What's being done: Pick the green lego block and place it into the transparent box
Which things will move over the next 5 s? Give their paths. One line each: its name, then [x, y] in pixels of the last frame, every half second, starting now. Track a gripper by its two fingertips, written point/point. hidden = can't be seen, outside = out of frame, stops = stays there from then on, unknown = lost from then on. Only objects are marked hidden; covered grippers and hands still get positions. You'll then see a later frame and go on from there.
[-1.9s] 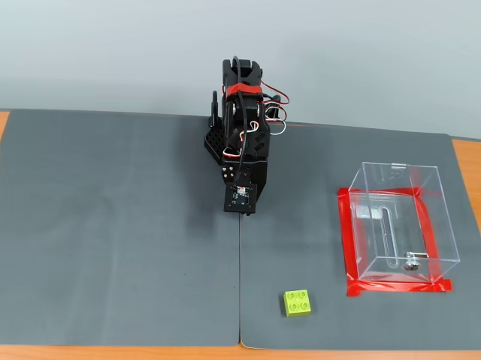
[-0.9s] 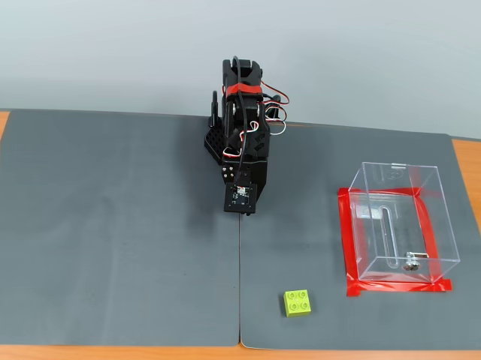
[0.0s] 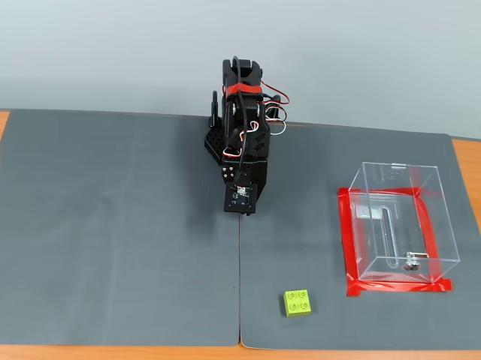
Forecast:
gripper: [244, 215]/[244, 215] [244, 215]/[244, 215] [247, 209]/[247, 209] [251, 221]/[251, 221] [285, 248]/[285, 248] [296, 261]/[280, 264] [314, 273]/[282, 282] [326, 295]/[294, 306] [326, 295]/[295, 306] [317, 295]/[288, 306] [316, 301]/[286, 311]

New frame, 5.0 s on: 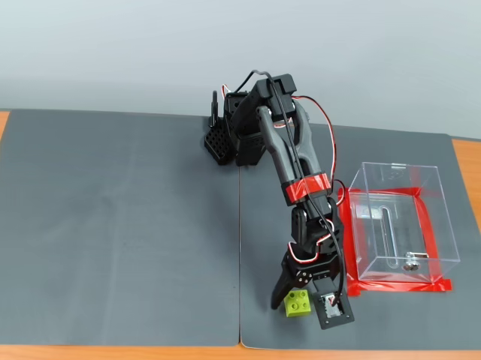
green lego block: [297, 303] [305, 302] [308, 304] [316, 288] [351, 270] [395, 245] [422, 216] [429, 207] [397, 239] [389, 252] [389, 253]
gripper: [316, 301]/[286, 311] [317, 301]/[304, 306] [317, 304]/[303, 308] [328, 289]/[312, 293] [349, 273]/[333, 278] [403, 242]/[391, 251] [431, 210]/[423, 220] [438, 197]/[432, 208] [431, 199]/[420, 217] [431, 199]/[419, 218] [427, 204]/[426, 204]

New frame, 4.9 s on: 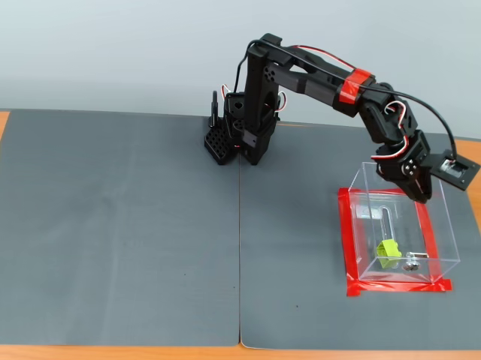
gripper: [429, 200]/[428, 201] [402, 211]/[402, 212] [328, 213]/[327, 214] [265, 193]/[264, 193] [253, 196]/[252, 196] [251, 211]/[251, 211] [242, 223]/[241, 223] [238, 227]/[238, 227] [239, 222]/[239, 222] [243, 215]/[243, 215] [245, 211]/[245, 211]

